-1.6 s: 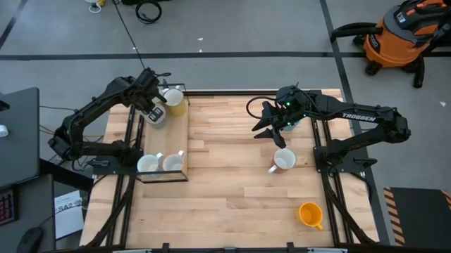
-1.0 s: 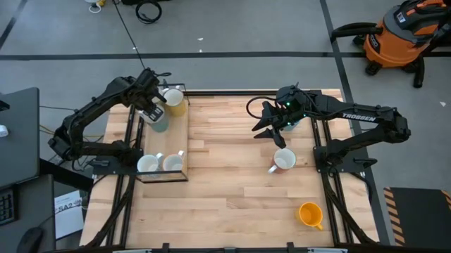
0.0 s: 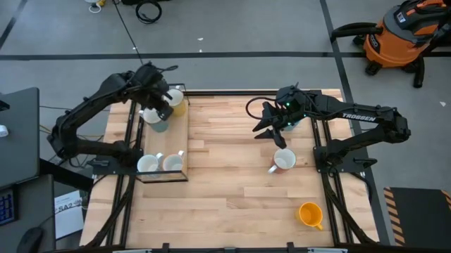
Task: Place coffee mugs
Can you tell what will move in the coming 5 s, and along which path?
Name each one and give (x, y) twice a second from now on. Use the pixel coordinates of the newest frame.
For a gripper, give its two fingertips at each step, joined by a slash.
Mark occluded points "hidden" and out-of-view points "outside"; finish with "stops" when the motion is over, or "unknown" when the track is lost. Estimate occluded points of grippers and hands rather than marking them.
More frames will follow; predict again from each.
terracotta mug with white interior: (283, 161) (283, 161) (283, 161) (282, 161) (277, 160) (270, 157) (242, 143) (221, 138) stops
robot's left gripper: (166, 106)/(170, 109) (188, 113)/(190, 118) (193, 119)/(194, 125) stops
robot's right gripper: (255, 139)/(253, 132) (270, 151)/(268, 145) (281, 148)/(280, 141) (281, 155)/(281, 148) (280, 154)/(280, 150) (273, 149)/(273, 148) (250, 134)/(251, 133) (224, 130)/(225, 129) (223, 131)/(224, 130) stops

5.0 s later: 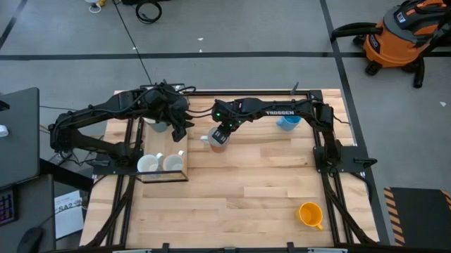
terracotta mug with white interior: (218, 140) (218, 140) (218, 140) (218, 140) (218, 140) (218, 140) (218, 140) (218, 140) (214, 139) (212, 138) (209, 133)
robot's left gripper: (192, 119)/(194, 124) (192, 119)/(194, 124) (192, 119)/(194, 124) (192, 118)/(194, 124) (193, 118)/(195, 123) (202, 110)/(205, 114) (209, 121)/(213, 124) (208, 129)/(212, 133) (203, 132)/(207, 135) (204, 132)/(205, 133) (206, 127)/(206, 128)
robot's right gripper: (221, 133)/(224, 130) (220, 134)/(223, 130) (219, 127)/(222, 123) (229, 116)/(231, 111) (257, 114)/(259, 109) (265, 126)/(267, 122) (264, 131)/(266, 127) stops

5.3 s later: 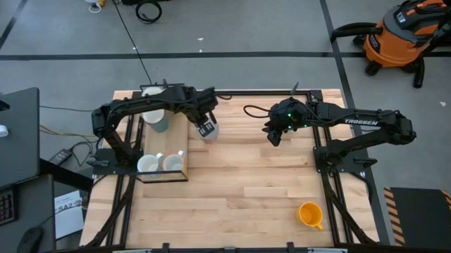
terracotta mug with white interior: (207, 130) (195, 120) (190, 118) (184, 116) (179, 114) (176, 114) (175, 116) (175, 117) stops
robot's left gripper: (204, 121)/(204, 121) (190, 111)/(190, 111) (185, 109)/(186, 109) (181, 113)/(181, 113) (175, 106)/(175, 106) (173, 105)/(173, 106) (171, 106)/(172, 107) (171, 106)/(172, 108) (178, 116)/(179, 117) (190, 120)/(190, 121) (189, 122)/(190, 124)

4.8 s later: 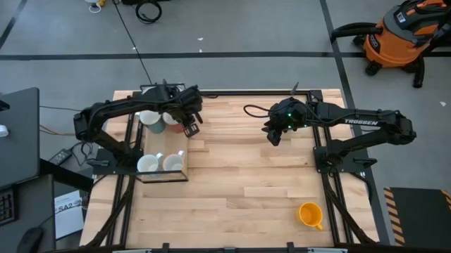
blue mug: (290, 119) (290, 119) (290, 119) (290, 119) (290, 119) (290, 119) (290, 119) (288, 120) (276, 121) (250, 128) (221, 141)
robot's left gripper: (192, 120)/(192, 122) (186, 117)/(187, 119) (191, 120)/(191, 122) (206, 129)/(206, 130) (207, 130)/(208, 132) (207, 130)/(208, 132) (207, 130)/(208, 132) (207, 130)/(208, 132) (207, 130)/(208, 132) (201, 128)/(201, 130) (191, 127)/(192, 129)
robot's right gripper: (262, 130)/(264, 125) (261, 129)/(264, 125) (261, 129)/(264, 125) (264, 122)/(267, 118) (284, 109)/(287, 105) (293, 110)/(297, 105) (294, 113)/(298, 109) (295, 115)/(296, 113) (284, 116)/(285, 115) (257, 121)/(258, 120) (223, 134)/(223, 133)

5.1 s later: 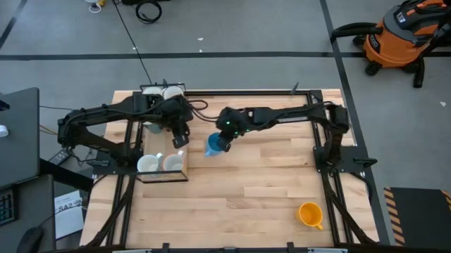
robot's left gripper: (189, 128)/(189, 130) (185, 129)/(186, 131) (186, 129)/(186, 131) (186, 129)/(186, 131) (186, 129)/(186, 131) (199, 123)/(200, 125) (214, 123)/(216, 129) (217, 130)/(219, 137) (218, 133)/(219, 139) (218, 138)/(219, 144) (218, 140)/(218, 141)
robot's right gripper: (219, 136)/(220, 135) (220, 141)/(221, 139) (219, 141)/(220, 140) (218, 142)/(221, 139) (217, 140)/(220, 135) (236, 127)/(238, 122) (254, 120)/(258, 114) (260, 125)/(264, 119) stops

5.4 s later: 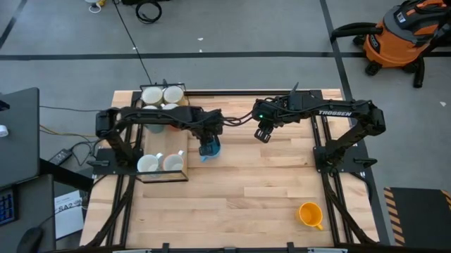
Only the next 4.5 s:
blue mug: (210, 148) (199, 143) (175, 137) (157, 133) (154, 134) (152, 140) (152, 142) stops
robot's left gripper: (213, 139)/(213, 140) (201, 133)/(202, 133) (177, 124)/(177, 124) (157, 122)/(157, 123) (154, 122)/(155, 123) (154, 130)/(154, 130) (155, 134)/(155, 135) stops

